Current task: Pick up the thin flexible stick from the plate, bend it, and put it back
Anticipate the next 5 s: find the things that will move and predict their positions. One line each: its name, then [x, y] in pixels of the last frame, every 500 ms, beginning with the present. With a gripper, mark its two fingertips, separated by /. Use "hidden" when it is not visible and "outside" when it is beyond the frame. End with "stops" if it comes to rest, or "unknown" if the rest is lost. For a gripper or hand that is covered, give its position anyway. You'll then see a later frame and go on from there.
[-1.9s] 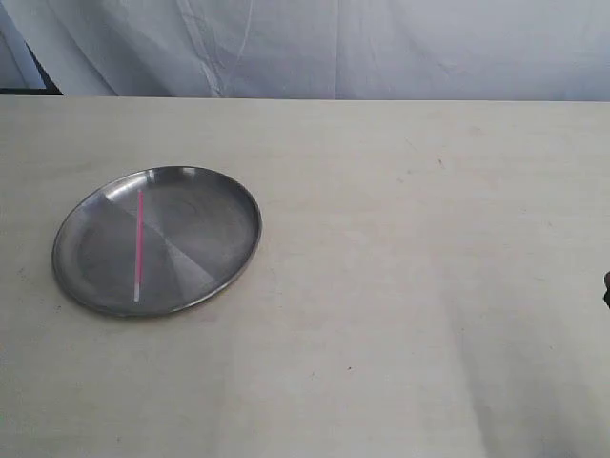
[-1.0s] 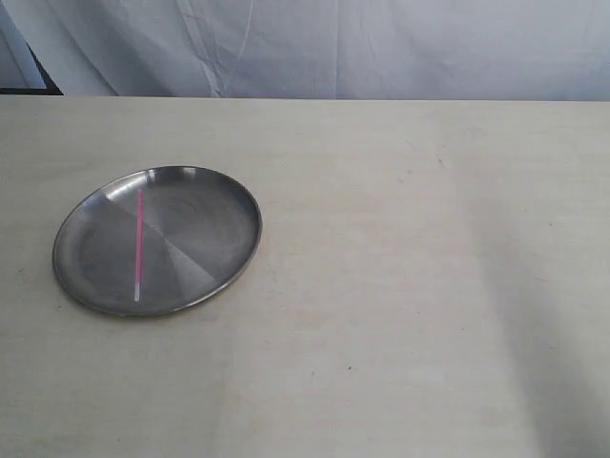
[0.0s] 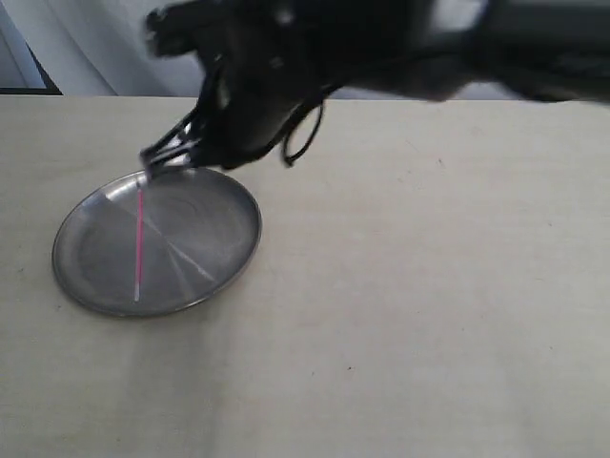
pink glow stick: [138, 245] [138, 245] [138, 245] [151, 243] [158, 242] [164, 238] [167, 240] [175, 234] [189, 227] [195, 225] [197, 223]
robot's right gripper: [217, 162]/[217, 162] [105, 258]/[129, 246] [124, 284]/[159, 262] [154, 274]/[156, 273] [164, 275]/[166, 274] [178, 244]/[178, 244] [185, 240]/[185, 240] [201, 245]/[201, 245] [208, 235]/[208, 235] [195, 206]/[195, 206] [197, 245]/[227, 220]

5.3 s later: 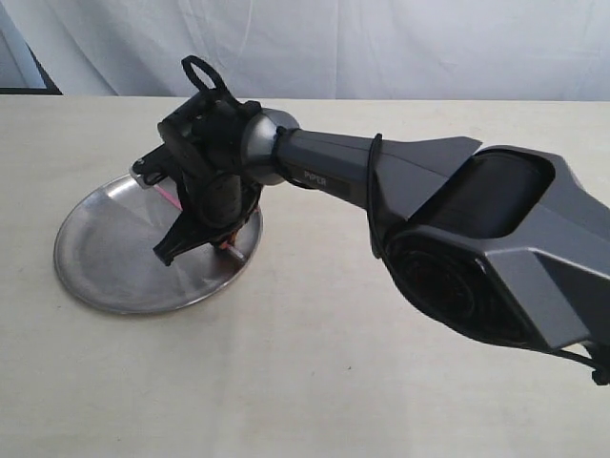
pink glow stick: [198, 221] [190, 199] [161, 165] [180, 201] [124, 282] [76, 310] [66, 283] [38, 326] [3, 420] [4, 415] [4, 393]
robot's right gripper: [219, 244]/[226, 238] [209, 201]/[211, 199] [188, 186]/[190, 184] [225, 239]/[228, 237] [191, 316]/[195, 313] [71, 397]/[75, 393] [102, 320]/[107, 317] [55, 368]/[60, 364] [33, 447]/[37, 442] outside/[31, 454] [49, 414]/[52, 410]

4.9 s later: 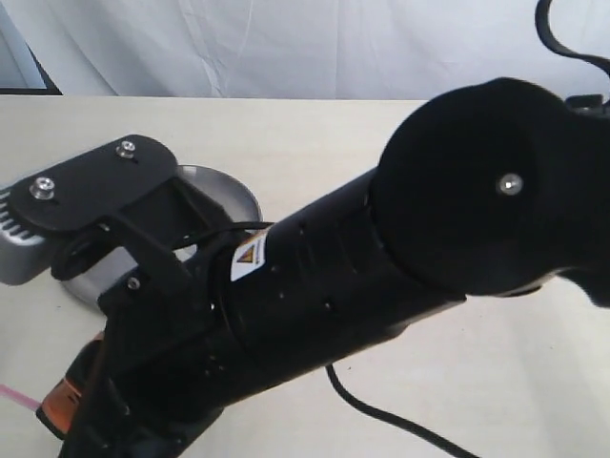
pink glow stick: [4, 391] [4, 398] [5, 436] [5, 448] [6, 447] [7, 446] [7, 440] [9, 433] [5, 427] [4, 418] [4, 406]
robot's left gripper: outside outside outside outside outside outside [17, 293]/[17, 294] [10, 285]/[10, 286] outside outside outside
robot's right gripper: [46, 412]/[50, 408] [51, 419]/[54, 416] [10, 423]/[81, 340] [42, 445]/[90, 385] [91, 364]/[147, 304] [48, 397]/[123, 330] [110, 434]/[172, 374] [91, 445]/[155, 384] outside/[66, 452] outside/[52, 413] [27, 436]/[30, 432]

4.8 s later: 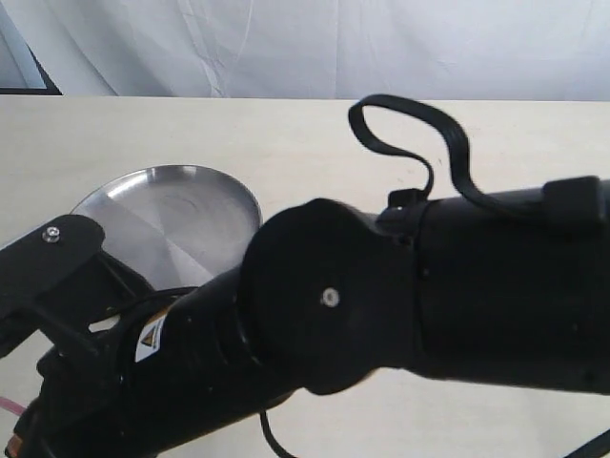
pink glow stick: [4, 404] [4, 410] [3, 371] [2, 402] [3, 384] [3, 435] [3, 430] [3, 430] [3, 424] stops
robot's left gripper: outside outside outside [3, 290]/[3, 291] outside outside outside outside outside outside outside
robot's right gripper: [28, 449]/[31, 445] [30, 456]/[33, 453] [12, 439]/[15, 435] outside outside/[17, 456] outside outside outside outside outside outside

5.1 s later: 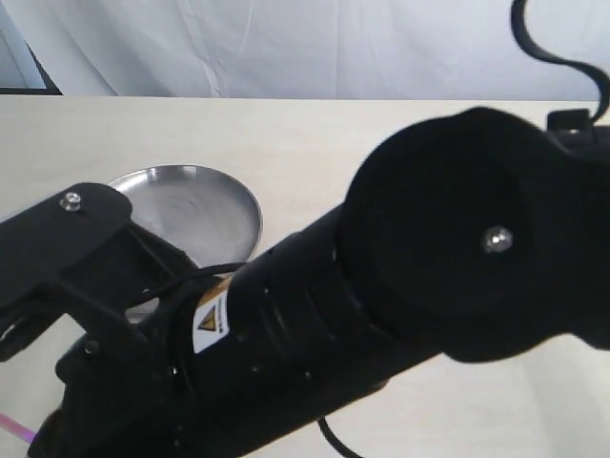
pink glow stick: [3, 422] [3, 419] [4, 407] [48, 342] [154, 210] [159, 201] [173, 242] stops
robot's right gripper: outside outside outside [59, 390]/[62, 387] [171, 252]/[173, 250] [177, 242]/[178, 241] [172, 247]/[182, 241] [207, 133]/[208, 133] [251, 136]/[252, 136] [289, 132]/[290, 132] [479, 227]/[480, 226]

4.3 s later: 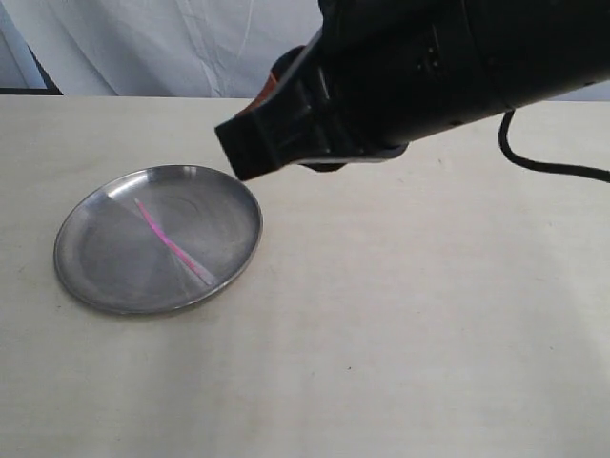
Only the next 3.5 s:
robot's right gripper: [234, 138]/[235, 138] [402, 161]/[403, 160] [591, 245]/[591, 245] outside stops

